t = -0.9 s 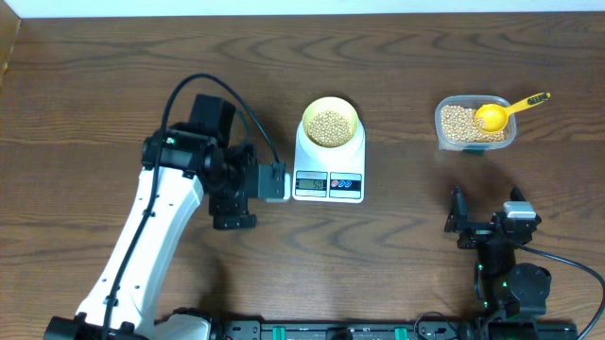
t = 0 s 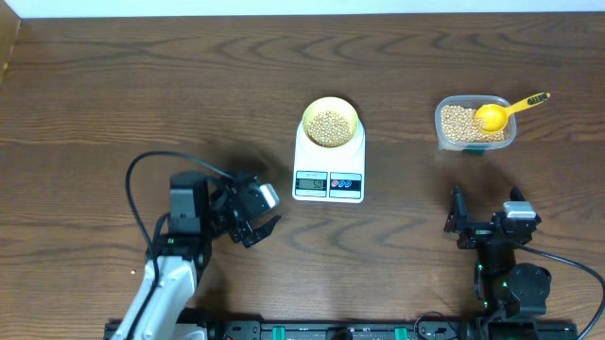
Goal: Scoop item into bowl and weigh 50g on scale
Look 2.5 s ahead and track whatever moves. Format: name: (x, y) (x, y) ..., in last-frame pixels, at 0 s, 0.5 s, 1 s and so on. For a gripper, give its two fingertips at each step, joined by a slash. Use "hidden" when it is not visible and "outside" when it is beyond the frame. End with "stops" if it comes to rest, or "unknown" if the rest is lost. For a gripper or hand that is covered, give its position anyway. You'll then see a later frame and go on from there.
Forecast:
robot's left gripper: (256, 176)/(278, 215) (236, 190)/(272, 216) (203, 199)/(247, 208) (171, 192)/(221, 191) stops

